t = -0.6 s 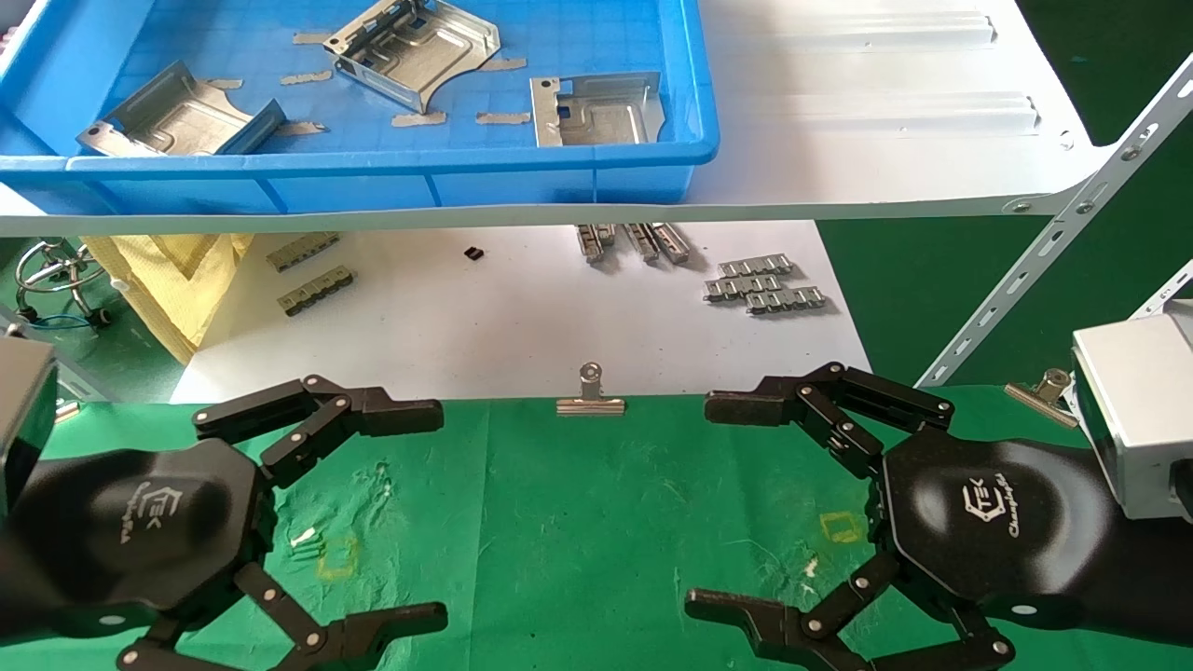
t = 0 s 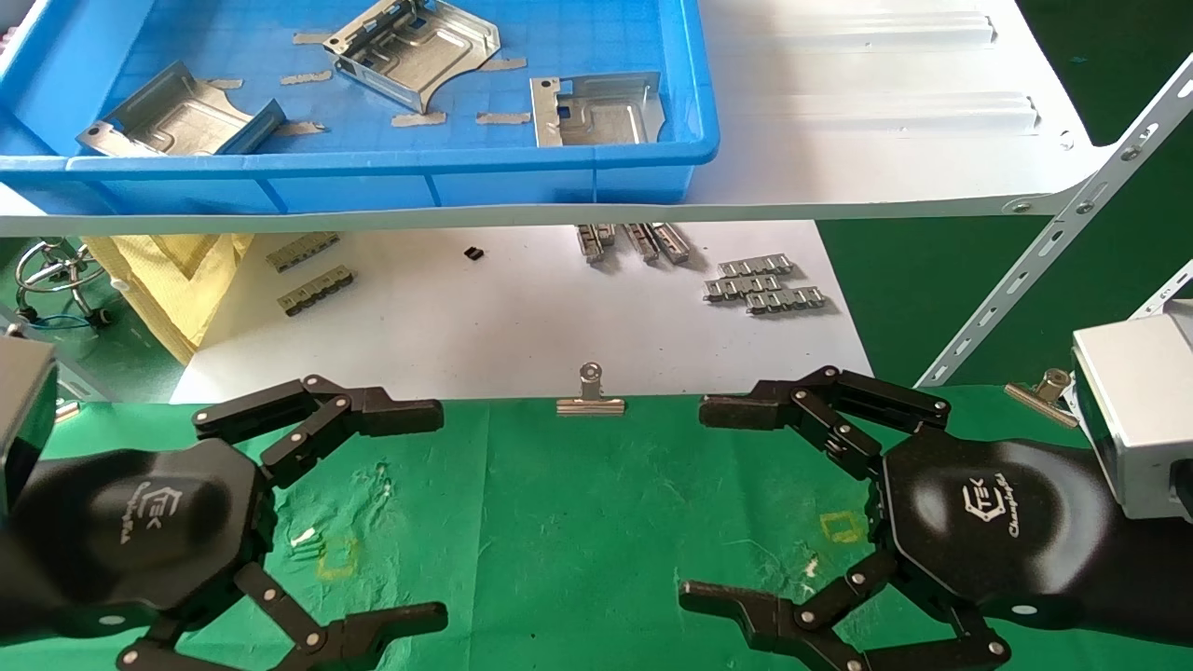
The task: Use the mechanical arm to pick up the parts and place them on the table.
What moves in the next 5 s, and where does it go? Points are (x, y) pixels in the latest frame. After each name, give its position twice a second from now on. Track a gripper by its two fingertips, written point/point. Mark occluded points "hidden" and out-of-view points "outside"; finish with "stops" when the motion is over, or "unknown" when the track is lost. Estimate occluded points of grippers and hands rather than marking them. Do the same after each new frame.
stamped metal bracket: (414, 48) (414, 48) (414, 48) (414, 48) (414, 48) (415, 48) (428, 35) (444, 18) (424, 93) (350, 308) (321, 519)
robot's left gripper: (441, 591)/(436, 425) (441, 589)/(437, 423) (467, 336)/(437, 214) outside (432, 2)/outside (426, 29)/outside (413, 23)/outside outside outside (360, 192)/(356, 173) (348, 466)/(351, 452)
robot's right gripper: (697, 604)/(702, 414) (680, 573)/(686, 433) (666, 527)/(670, 468) (665, 503)/(666, 490) (665, 501)/(665, 491) (665, 501)/(665, 491) (665, 501)/(665, 491) (665, 501)/(665, 491) (665, 504)/(666, 489) (667, 532)/(671, 464) (682, 578)/(688, 430)

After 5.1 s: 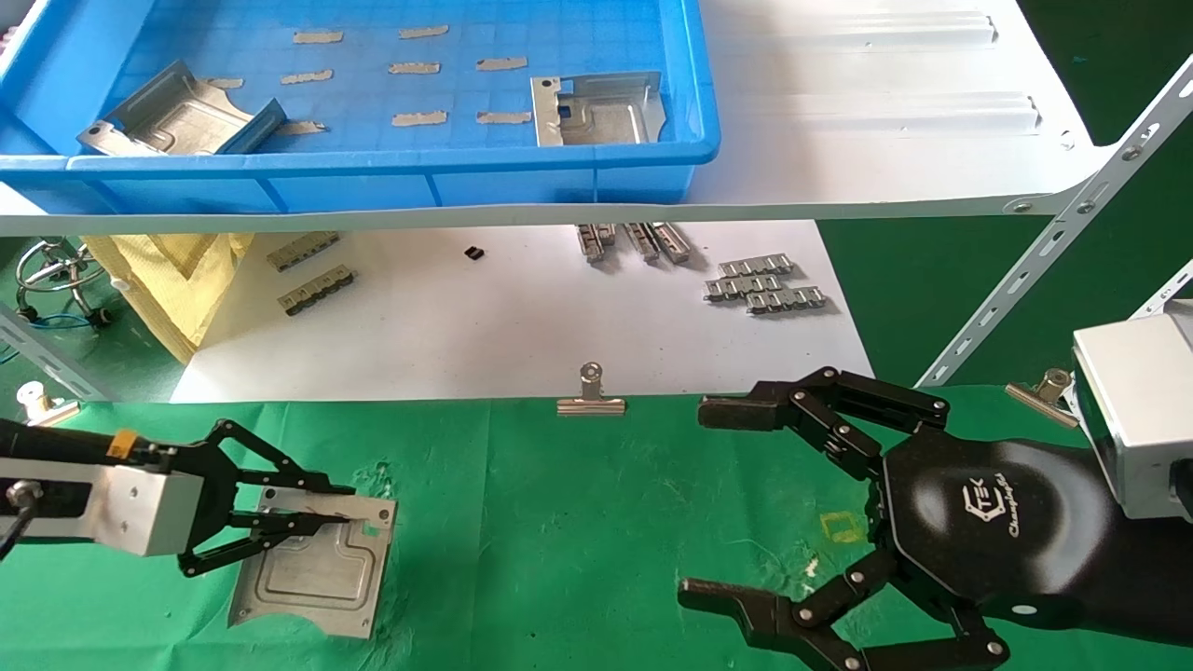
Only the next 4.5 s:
stamped metal bracket: (317, 561) (345, 547) stops
robot's left gripper: (347, 483)/(350, 470) (351, 487)/(354, 470) (353, 444)/(349, 404) (353, 422)/(335, 352) (379, 438)/(358, 349) (407, 453)/(387, 352) (425, 488)/(410, 368) (438, 565)/(432, 411) (442, 609)/(439, 434) (441, 598)/(437, 429)
robot's right gripper: (686, 586)/(692, 424) (699, 607)/(703, 412) stops

